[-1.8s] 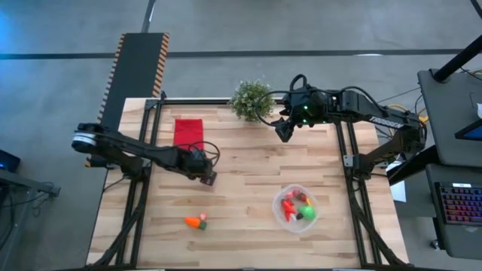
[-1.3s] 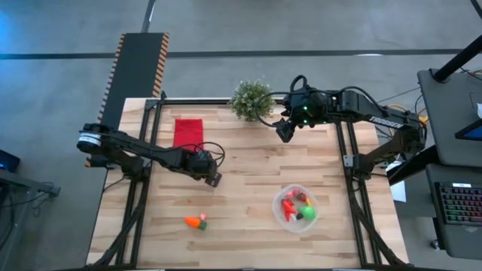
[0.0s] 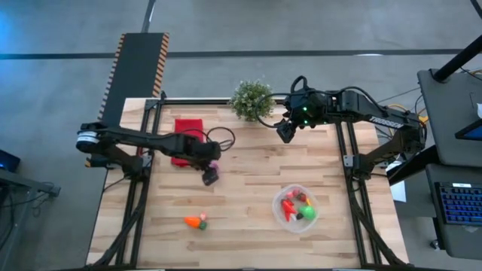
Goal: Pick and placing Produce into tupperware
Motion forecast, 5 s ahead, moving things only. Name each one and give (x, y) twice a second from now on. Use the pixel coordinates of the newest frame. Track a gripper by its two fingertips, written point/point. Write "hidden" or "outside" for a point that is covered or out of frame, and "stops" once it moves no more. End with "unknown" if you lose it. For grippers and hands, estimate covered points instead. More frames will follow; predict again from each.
purple toy onion: (213, 169) (214, 170) (210, 173) (209, 174) (207, 175) hidden hidden (257, 168) (282, 193) (284, 206) (284, 209)
robot's left gripper: (210, 163)/(215, 173) (215, 162)/(220, 172) (211, 166)/(216, 176) (209, 169)/(213, 179) (206, 171)/(210, 181) (206, 172)/(210, 179) (219, 164)/(223, 171) (256, 164)/(259, 171) (285, 188)/(286, 196) (288, 196)/(289, 207) (261, 174)/(263, 188)
robot's right gripper: (276, 125)/(283, 116) (276, 125)/(284, 116) (276, 125)/(284, 116) (276, 125)/(284, 116) (276, 125)/(284, 116) (277, 125)/(284, 117) (278, 126)/(286, 118) (299, 111)/(308, 105) (322, 108)/(332, 104) (319, 111)/(329, 107) (318, 112)/(328, 108)

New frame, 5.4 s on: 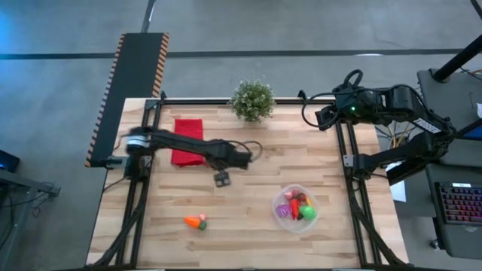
red toy strawberry: (207, 163) (207, 163) (207, 163) hidden hidden (252, 153) (271, 183) (282, 202) stops
robot's left gripper: (218, 160)/(221, 173) (204, 156)/(206, 169) (209, 154)/(207, 167) (208, 157)/(207, 166) (211, 158)/(211, 164) (252, 148)/(252, 155) (283, 180)/(282, 187) (282, 201)/(280, 208) (287, 201)/(284, 212) (245, 173)/(243, 185) (200, 178)/(205, 186)

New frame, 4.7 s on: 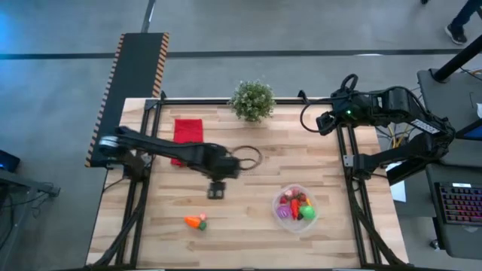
small pink toy fruit: (203, 217) (203, 217) hidden hidden hidden hidden hidden hidden (279, 195) stops
robot's left gripper: (225, 171)/(225, 183) (194, 184)/(202, 190) (197, 209)/(206, 213) (199, 215)/(208, 220) (200, 216)/(209, 220) (204, 218)/(208, 220) (233, 195)/(236, 198) (270, 186)/(271, 189) (278, 203)/(277, 206) (286, 198)/(285, 204) (275, 187)/(273, 200)

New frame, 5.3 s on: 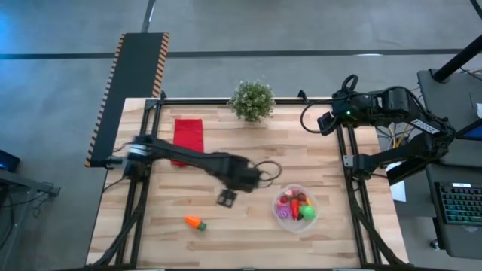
orange toy carrot: (195, 223) (195, 223) (195, 223) (195, 223) hidden hidden hidden (282, 189) (284, 194) (286, 199) (287, 203)
robot's left gripper: (239, 179)/(235, 191) (194, 195)/(192, 205) (191, 211)/(188, 221) (196, 222)/(192, 232) (198, 220)/(195, 230) (204, 212)/(203, 219) (237, 177)/(236, 186) (284, 185)/(283, 194) (290, 200)/(289, 208) (288, 199)/(288, 209) (272, 180)/(271, 195)

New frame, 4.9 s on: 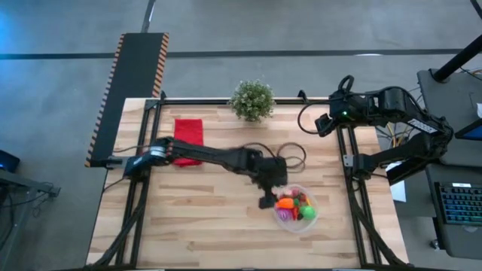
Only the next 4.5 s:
robot's left gripper: (280, 187)/(279, 201) (232, 140)/(237, 157) (223, 172)/(216, 189) (187, 142)/(185, 156) (179, 143)/(176, 154) (185, 149)/(185, 159) (187, 155)/(190, 165) stops
robot's right gripper: (319, 121)/(330, 116) (311, 116)/(318, 112) (306, 144)/(310, 134) (325, 132)/(324, 121) (326, 143)/(324, 133) (324, 146)/(323, 136) (311, 152)/(313, 143) (309, 161)/(311, 150) (312, 179)/(308, 168) (317, 191)/(311, 179)

